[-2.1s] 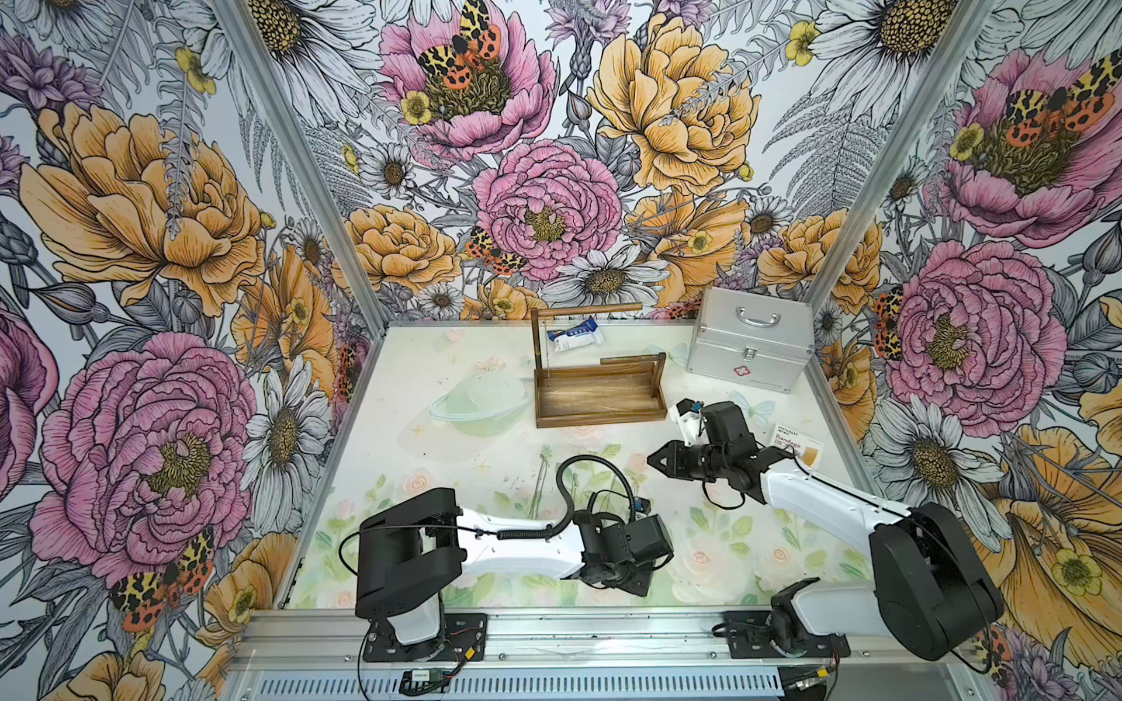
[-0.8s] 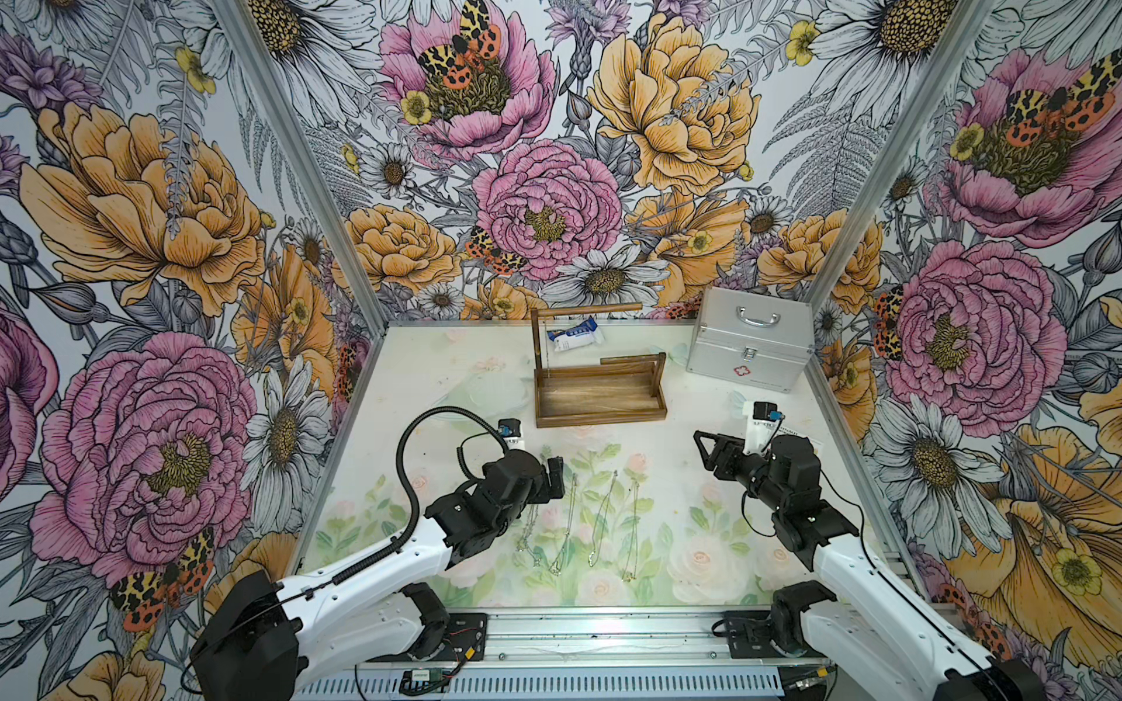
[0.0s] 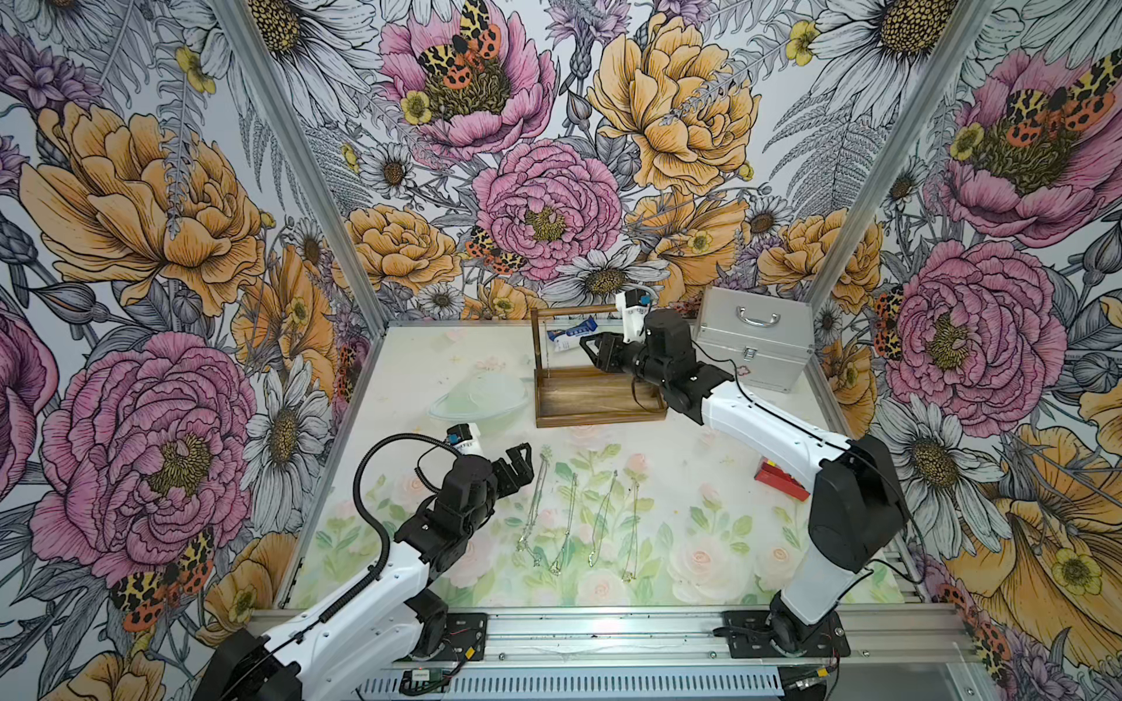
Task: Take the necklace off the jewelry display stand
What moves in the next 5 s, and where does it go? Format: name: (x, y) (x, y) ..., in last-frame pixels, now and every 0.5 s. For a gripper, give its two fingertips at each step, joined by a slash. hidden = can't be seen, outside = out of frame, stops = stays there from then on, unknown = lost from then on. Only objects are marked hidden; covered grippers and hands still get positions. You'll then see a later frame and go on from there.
thin silver necklace: (550, 338) (550, 338) (550, 338) (550, 338) (552, 343) (557, 349) (595, 348) (636, 343) (660, 342) (691, 342) (715, 336)
robot's right gripper: (582, 340)/(596, 342) (550, 329)/(560, 330) (543, 320)/(553, 321) (542, 320)/(548, 320) (546, 318)/(546, 318) (559, 324)/(559, 324) (597, 315)/(598, 316) (643, 309)/(644, 310) (672, 309)/(672, 310) (693, 294)/(694, 294) (725, 296)/(725, 296)

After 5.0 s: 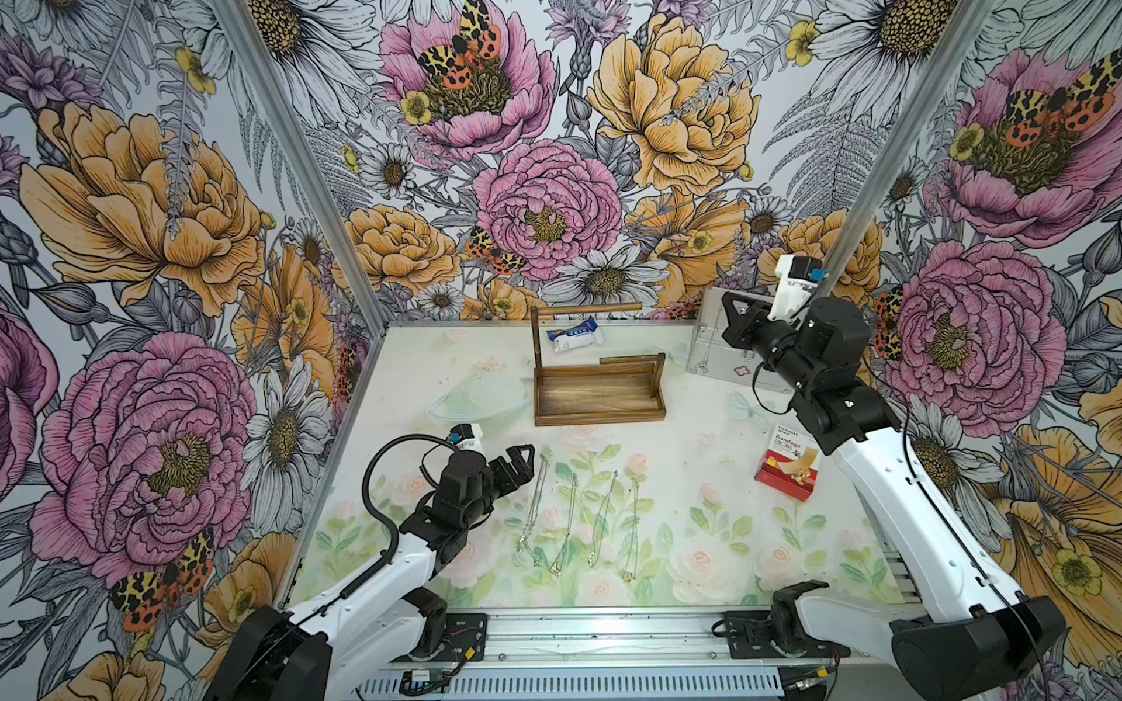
thin silver necklace: (715, 336) (685, 400) (676, 456) (665, 472) (681, 466) (677, 468) (677, 468) (680, 466) (685, 469) (689, 479) (687, 515)
robot's left gripper: (500, 465)/(532, 448) (519, 461)/(552, 455) (551, 471)/(585, 484) (612, 454)/(644, 481) (653, 455)/(679, 477) (668, 468)/(683, 481) (680, 475)/(692, 488) (688, 487)/(693, 493) (693, 493)/(694, 494) (687, 501)/(688, 502) (680, 546)/(682, 547)
robot's right gripper: (725, 296)/(725, 296) (709, 357)/(710, 357) (683, 417)/(684, 417) (681, 440)/(682, 440) (688, 437)/(688, 437) (689, 435)/(689, 435) (689, 432)/(690, 432) (693, 432)/(693, 432) (697, 433)/(697, 433) (705, 442)/(706, 441) (705, 480)/(706, 480)

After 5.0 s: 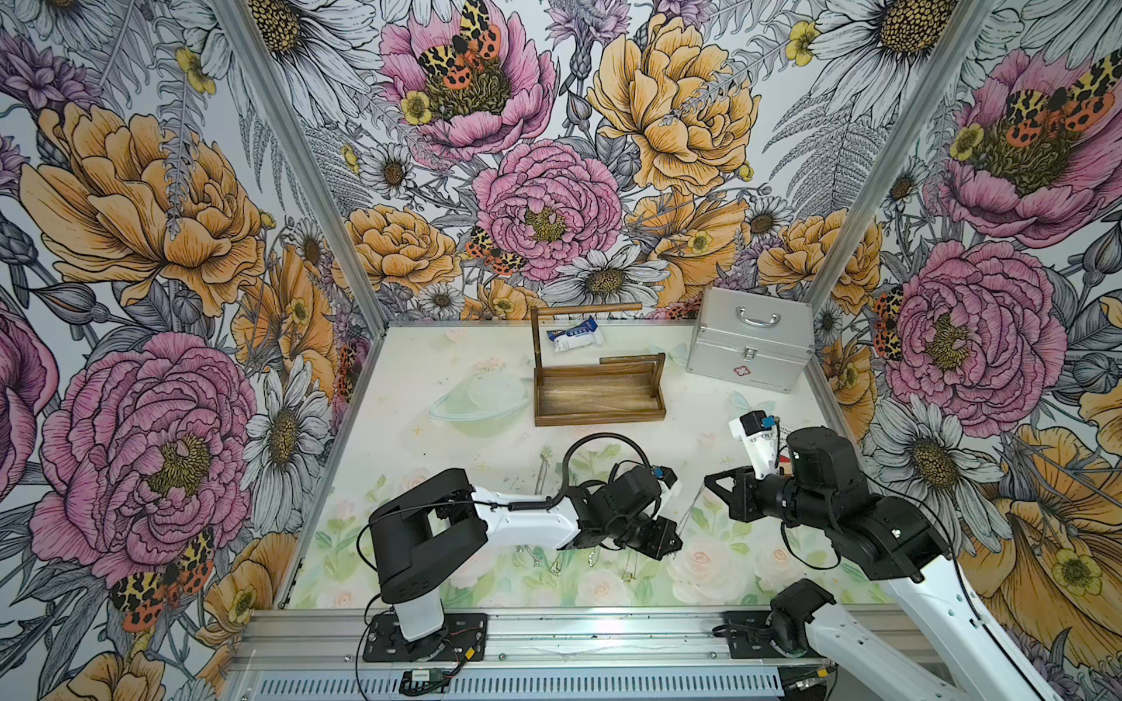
thin silver necklace: (687, 515) (686, 531) (681, 535) (676, 535) (675, 533) hidden hidden hidden hidden hidden (668, 528)
robot's left gripper: (680, 546)/(682, 547) (677, 575)/(678, 576) (670, 579)/(675, 581) (663, 576)/(674, 579) (654, 570)/(672, 576) (675, 562)/(682, 564) (670, 566)/(675, 568) stops
robot's right gripper: (705, 480)/(706, 480) (706, 498)/(707, 498) (695, 496)/(695, 496) (686, 497)/(687, 497) (683, 497)/(683, 497) (682, 499)/(683, 499) (676, 486)/(677, 487) (669, 479)/(670, 479) (662, 475)/(663, 475) (663, 472)/(670, 472) (670, 461)/(682, 462)

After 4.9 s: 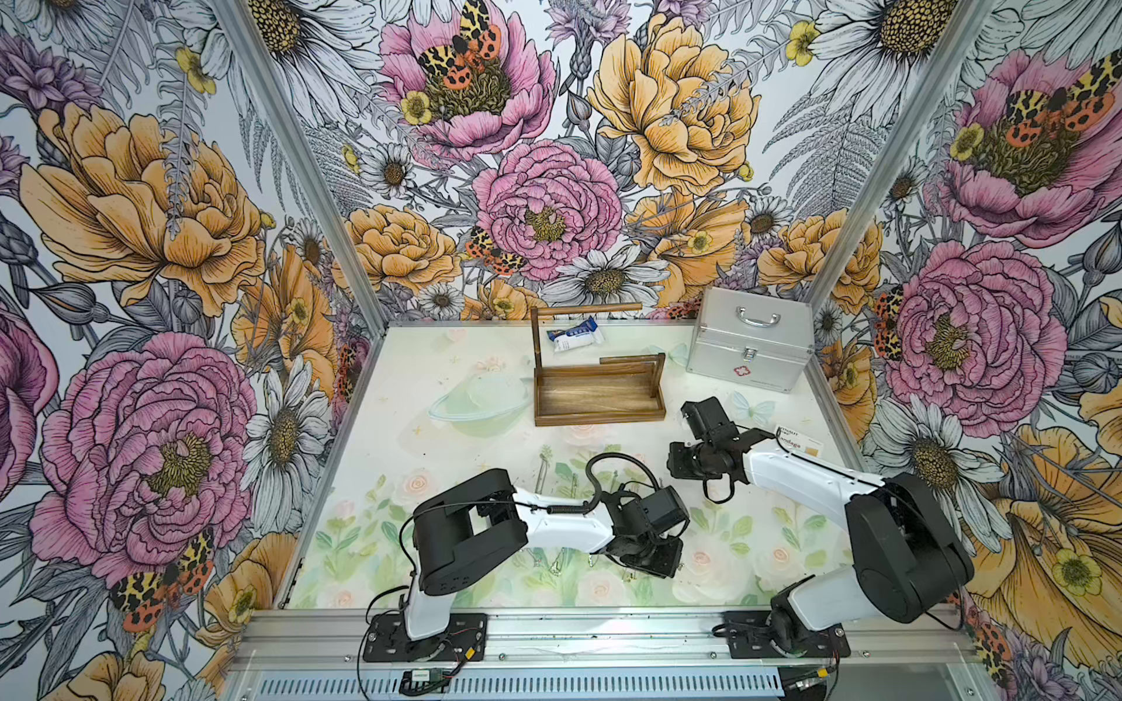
robot's left gripper: (671, 571)/(675, 572) (668, 570)/(676, 573) (685, 548)/(699, 553) (662, 471)/(693, 481) (513, 425)/(557, 417) (453, 467)/(492, 445) (419, 424)/(460, 398) (407, 368)/(448, 345) (373, 414)/(415, 392) (390, 424)/(431, 407) (424, 406)/(467, 400)
robot's right gripper: (668, 465)/(679, 465) (683, 444)/(700, 447) (702, 441)/(723, 445) (737, 435)/(763, 444) (775, 438)/(811, 460) (784, 441)/(828, 473) (783, 437)/(828, 470) (756, 400)/(804, 417) (747, 399)/(794, 407) (725, 409)/(769, 410) (730, 406)/(774, 409)

